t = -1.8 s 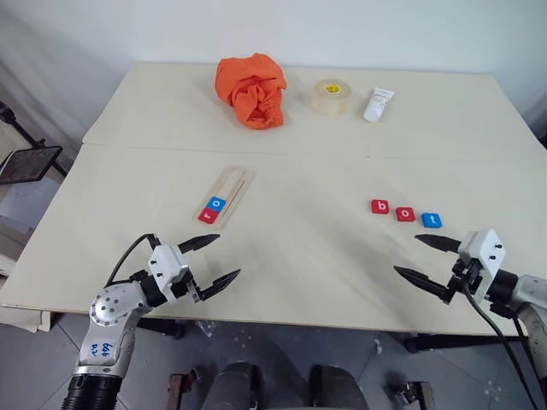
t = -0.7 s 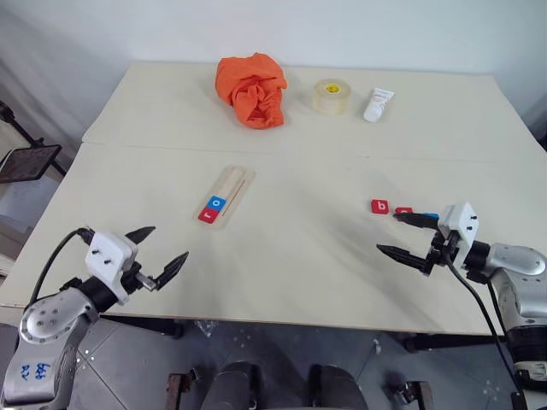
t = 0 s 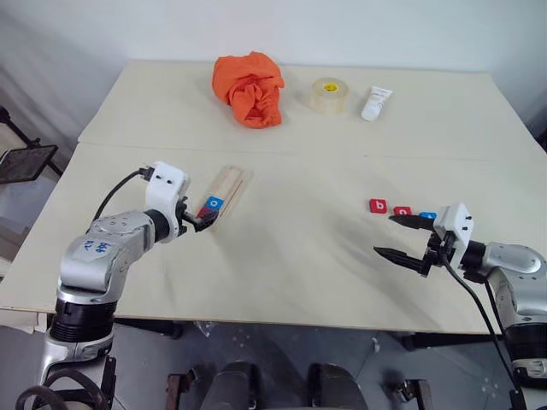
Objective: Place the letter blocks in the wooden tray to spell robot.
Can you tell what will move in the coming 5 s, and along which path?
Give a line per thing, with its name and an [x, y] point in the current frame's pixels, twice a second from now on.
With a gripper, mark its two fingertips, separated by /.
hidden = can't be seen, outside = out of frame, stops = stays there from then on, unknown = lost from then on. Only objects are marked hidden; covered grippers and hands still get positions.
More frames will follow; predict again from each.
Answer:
wooden tray: [225, 197] [225, 197] [225, 197] [245, 215] [287, 237] [318, 247] [332, 252] [333, 256] stops
red letter r block: [208, 215] [208, 215] [208, 214] [222, 232] [253, 247] [282, 248] [296, 249] stops
blue letter o block: [216, 203] [216, 203] [216, 203] [234, 221] [270, 241] [300, 246] [314, 249] stops
left gripper: [185, 195]/[219, 212] [191, 206]/[225, 220] [196, 205]/[227, 217] [218, 219]/[241, 240] [257, 231]/[269, 263] [286, 232]/[293, 266] [299, 234]/[305, 267] [299, 231]/[302, 268] [284, 230]/[289, 270] [258, 233]/[267, 276] [251, 235]/[259, 278]
right gripper: [388, 217]/[373, 248] [388, 217]/[373, 248] [387, 216]/[373, 246] [390, 214]/[375, 245] [400, 221]/[383, 252] [419, 237]/[399, 267] [431, 249]/[407, 278] [433, 243]/[407, 272] [446, 232]/[417, 256] [458, 221]/[428, 239] [447, 221]/[419, 242]

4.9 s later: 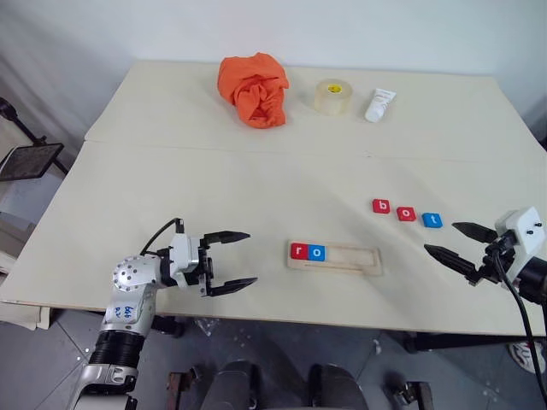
red letter b block: [380, 206] [380, 206] [380, 206] [379, 205] [377, 203] [391, 194] [412, 221] [422, 252] [418, 251] [417, 250] [415, 247]
left gripper: [250, 236]/[258, 278] [254, 233]/[261, 276] [259, 230]/[265, 274] [261, 228]/[268, 272] [263, 226]/[270, 270] [260, 233]/[265, 276] [257, 234]/[261, 277] [256, 230]/[259, 274] [257, 233]/[260, 276] [257, 235]/[261, 279] [256, 236]/[260, 281]
right gripper: [451, 224]/[424, 245] [428, 212]/[400, 229] [405, 200]/[376, 213] [392, 196]/[361, 206] [388, 199]/[364, 206] [399, 195]/[381, 199] [421, 223]/[401, 225] [431, 254]/[411, 254] [435, 249]/[407, 256] [442, 242]/[409, 261] [430, 238]/[408, 256]

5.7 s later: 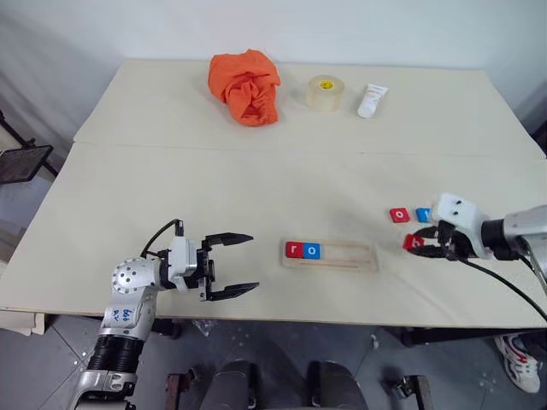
red letter b block: [414, 243] [355, 240] [336, 248] [332, 252] [336, 254] stops
left gripper: [254, 238]/[260, 284] [255, 230]/[261, 275] [256, 233]/[262, 278] [256, 234]/[262, 278] [258, 231]/[264, 276] [258, 227]/[266, 271] [257, 225]/[265, 268] stops
right gripper: [414, 233]/[407, 250] [354, 229]/[348, 247] [336, 238]/[330, 257] [330, 237]/[324, 271] [339, 228]/[332, 266] [441, 222]/[413, 249] [465, 238]/[433, 256] [455, 225]/[422, 242] [427, 211]/[395, 225] [418, 211]/[389, 219] [410, 213]/[391, 219]

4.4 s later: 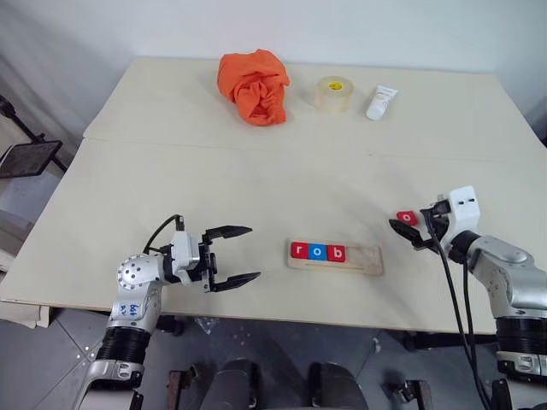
red letter o block: [406, 218] [403, 218] [410, 234] [423, 257] [428, 265] [428, 265] [428, 265] [429, 263] [429, 261] [388, 253] [360, 252]
left gripper: [252, 230]/[261, 272] [253, 227]/[263, 269] [255, 225]/[264, 268] [259, 224]/[268, 267] [260, 226]/[268, 269] [259, 231]/[265, 275] [251, 243]/[260, 289] [250, 242]/[260, 287] [248, 241]/[261, 284] [253, 239]/[263, 283] [256, 239]/[264, 283]
right gripper: [420, 210]/[389, 220] [412, 213]/[391, 219] [417, 229]/[399, 235] [435, 251]/[411, 254] [442, 255]/[413, 267] [443, 255]/[421, 284] [429, 253]/[430, 291] [424, 252]/[425, 280] [418, 251]/[420, 269] [377, 244]/[377, 262] [350, 242]/[350, 260]

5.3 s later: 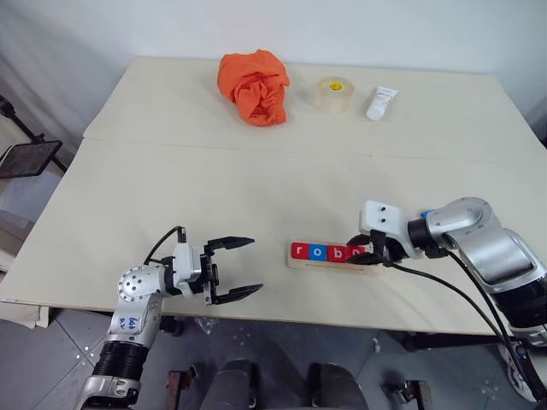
left gripper: [255, 240]/[263, 284] [255, 239]/[263, 283] [257, 235]/[266, 279] [260, 234]/[269, 278] [260, 235]/[269, 278] [260, 234]/[270, 278] [261, 234]/[270, 279] [262, 232]/[271, 276] stops
right gripper: [346, 243]/[346, 261] [341, 235]/[341, 273] [359, 235]/[355, 258] [369, 251]/[369, 254] [359, 258]/[359, 260] [351, 250]/[351, 253] [337, 245]/[337, 247] [342, 245]/[342, 248] [337, 244]/[337, 246] [351, 248]/[351, 251] [368, 250]/[368, 253]

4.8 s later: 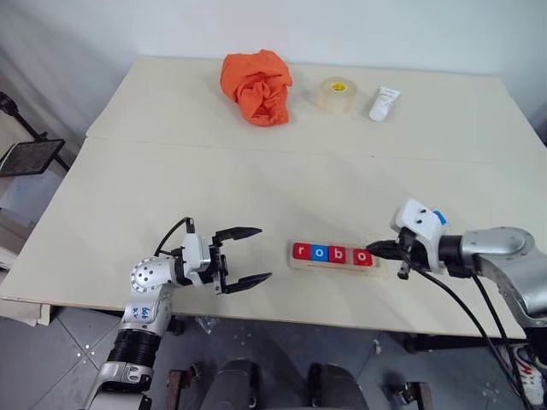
red letter o block: [362, 257] [361, 256] [354, 255] [343, 254] stops
blue letter t block: [432, 218] [432, 218] [432, 218] [432, 218] [432, 218] [432, 218] [432, 218] [433, 218] [435, 217] [432, 230] [421, 254]
right gripper: [366, 247]/[366, 249] [370, 256]/[370, 259] [363, 257]/[363, 260] [352, 255]/[352, 258] [367, 250]/[365, 256] [426, 242]/[409, 258] [480, 242]/[448, 260] [467, 218]/[435, 229] [446, 213]/[427, 220] [441, 227]/[422, 232] [428, 254]/[407, 256]

